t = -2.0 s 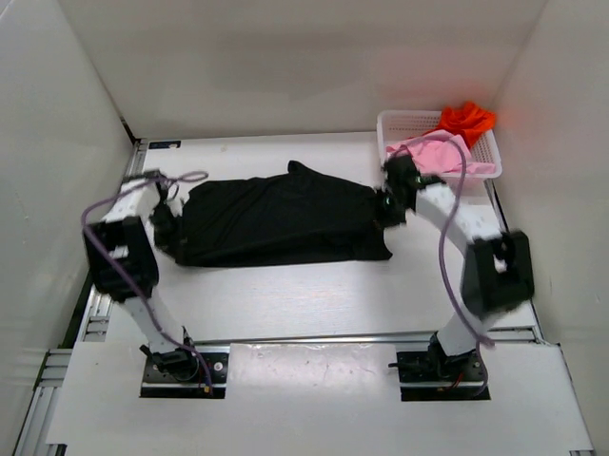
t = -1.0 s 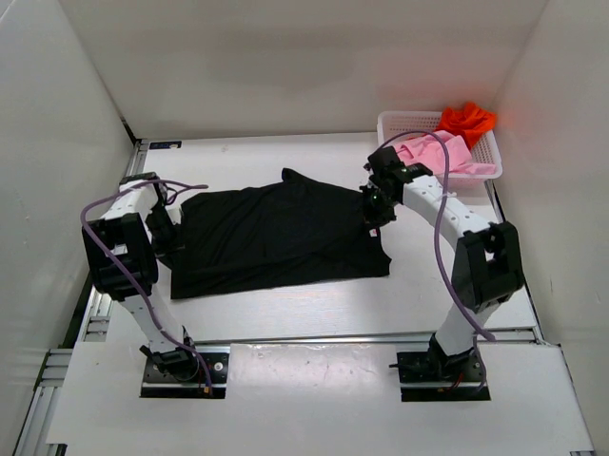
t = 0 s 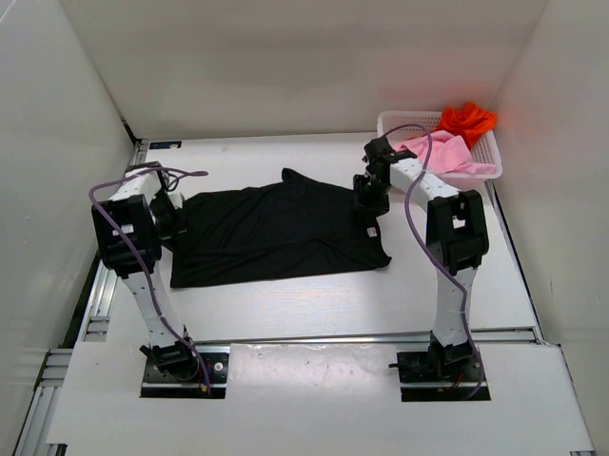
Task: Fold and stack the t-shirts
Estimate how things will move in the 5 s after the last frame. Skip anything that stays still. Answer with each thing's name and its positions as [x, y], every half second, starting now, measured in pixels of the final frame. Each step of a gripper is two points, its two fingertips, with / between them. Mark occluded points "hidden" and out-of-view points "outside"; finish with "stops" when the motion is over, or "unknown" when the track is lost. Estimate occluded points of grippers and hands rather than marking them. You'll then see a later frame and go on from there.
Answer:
black t-shirt: [280, 234] [280, 234] [280, 234] [281, 237] [287, 267] [287, 270] [287, 270] [287, 270] [288, 273] [288, 283] [288, 285]
robot's left gripper: [179, 255]/[185, 254] [154, 265]/[182, 254] [180, 290]/[191, 285] [188, 288]/[188, 288] [160, 322]/[190, 313] [164, 229]/[191, 220] [183, 226]/[205, 219] [194, 226]/[205, 223] [197, 229]/[197, 229] [194, 271]/[194, 271] [192, 281]/[192, 281]
robot's right gripper: [356, 216]/[370, 217] [371, 247]/[396, 248] [375, 258]/[386, 261] [380, 274]/[380, 274] [389, 312]/[403, 318] [328, 201]/[349, 201] [303, 203]/[321, 204] [308, 210]/[309, 210] [325, 214]/[325, 214] [341, 290]/[355, 286] [328, 263]/[342, 259]

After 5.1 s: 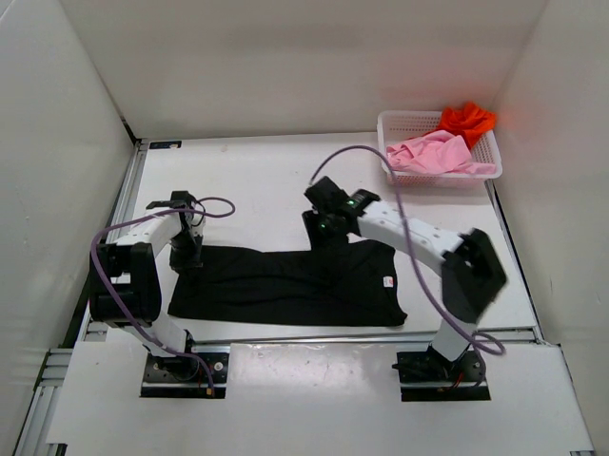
robot's left gripper: [192, 281]/[192, 281] [193, 280]/[193, 280] [193, 280]/[193, 280] [192, 267]/[192, 267] [188, 231]/[188, 231] [186, 227]/[186, 227] [185, 225]/[185, 225] [183, 264]/[183, 264] [182, 267]/[184, 268] [199, 214]/[229, 219] [315, 263]/[328, 272]
robot's right gripper: [314, 252]/[327, 248] [299, 256]/[311, 251] [305, 256]/[306, 256] [319, 239]/[319, 239] [376, 220]/[376, 220] [384, 221]/[384, 221] [376, 202]/[376, 202] [383, 257]/[383, 257] [377, 275]/[377, 275] [368, 288]/[371, 288] [369, 289]/[377, 291]

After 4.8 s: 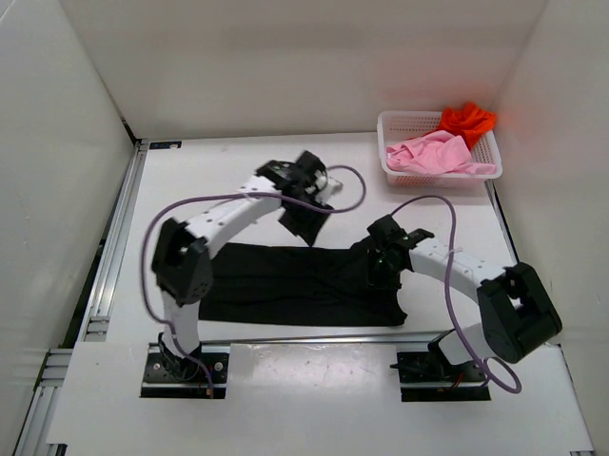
robot's left gripper: [298, 235]/[313, 245] [331, 264]/[343, 273] [336, 278]/[339, 280] [337, 277]/[337, 277] [333, 278]/[334, 278] [324, 284]/[331, 290] [316, 297]/[327, 304] [294, 282]/[307, 286] [209, 239]/[229, 238] [185, 243]/[206, 239] [194, 245]/[196, 245]
robot's right gripper: [367, 292]/[376, 294] [367, 287]/[375, 289] [369, 290]/[376, 293] [377, 290]/[377, 290] [374, 302]/[374, 302] [372, 303]/[375, 303] [364, 304]/[377, 304] [358, 296]/[358, 296] [356, 276]/[372, 276] [367, 244]/[384, 246] [368, 245]/[371, 246]

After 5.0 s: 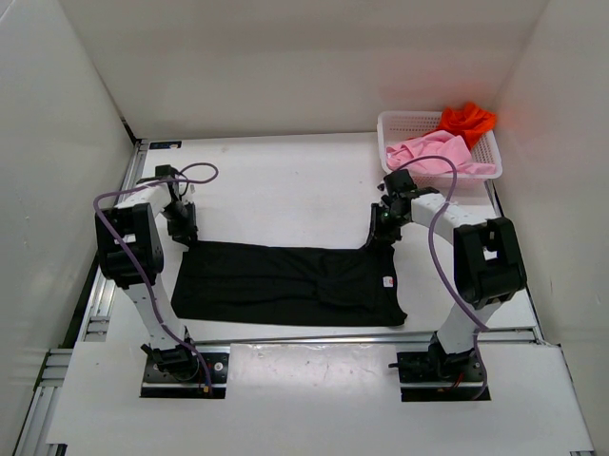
black t-shirt: [288, 283] [288, 283] [289, 283] [289, 283] [289, 284] [285, 278] [276, 258] [273, 252] [273, 252] [268, 247] [261, 236]
robot's left gripper: [193, 245]/[197, 244] [195, 245]/[195, 245] [194, 245]/[194, 245] [193, 246]/[193, 246] [193, 248]/[193, 248] [184, 257]/[184, 257] [178, 268]/[185, 265] [174, 269]/[190, 262] [173, 268]/[191, 260] [169, 266]/[191, 257] [175, 260]/[198, 250]
robot's right gripper: [368, 245]/[372, 246] [371, 246]/[376, 247] [382, 254]/[382, 254] [385, 253]/[390, 255] [383, 240]/[397, 245] [363, 226]/[363, 226] [327, 156]/[331, 159] [342, 141]/[364, 149] [364, 223]/[377, 230] [357, 209]/[358, 210] [329, 173]/[330, 173]

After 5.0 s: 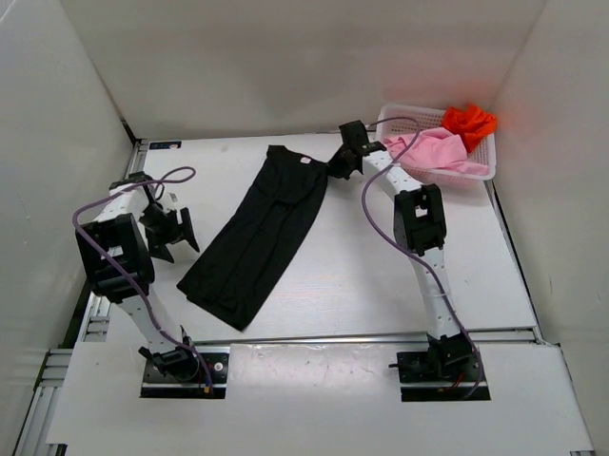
black t-shirt: [261, 237] [266, 231] [269, 228] [269, 228] [269, 228] [269, 228] [269, 228] [285, 233] [295, 241] stops
white plastic basket: [436, 144] [440, 146] [444, 148] stops
pink t-shirt: [433, 151] [438, 153] [443, 155] stops
robot's left gripper: [176, 260]/[199, 250] [183, 263]/[206, 253] [190, 263]/[214, 254] [169, 269]/[195, 258] [149, 261]/[178, 251] [122, 252]/[156, 239] [153, 267]/[181, 258] [204, 275]/[227, 279] [230, 300]/[249, 313] [241, 301]/[257, 314] [251, 284]/[271, 293]
robot's right gripper: [329, 173]/[330, 173] [337, 167]/[338, 168] [330, 149]/[347, 166] [312, 248]/[334, 250] [280, 299]/[298, 301] [256, 309]/[272, 315] [260, 307]/[260, 307] [313, 307]/[313, 307] [326, 323]/[336, 324] [329, 319]/[340, 320] [329, 318]/[339, 319]

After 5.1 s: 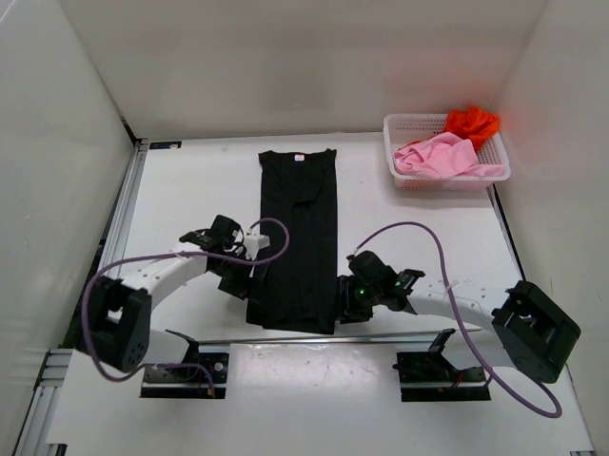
robot's left gripper: [246, 297]/[267, 304] [247, 306]/[264, 308] [266, 274]/[271, 277] [295, 301]/[304, 310] [303, 306]/[311, 316] [302, 308]/[302, 308] [287, 315]/[287, 315] [275, 318]/[287, 323] [241, 292]/[255, 301] [232, 311]/[246, 319] [223, 214]/[250, 225]
robot's right gripper: [329, 318]/[339, 320] [328, 318]/[339, 320] [325, 314]/[336, 315] [338, 318]/[347, 321] [348, 316]/[357, 321] [346, 316]/[355, 320] [336, 314]/[345, 317] [322, 316]/[335, 318] [318, 322]/[332, 323] [315, 325]/[329, 326] [313, 326]/[328, 327]

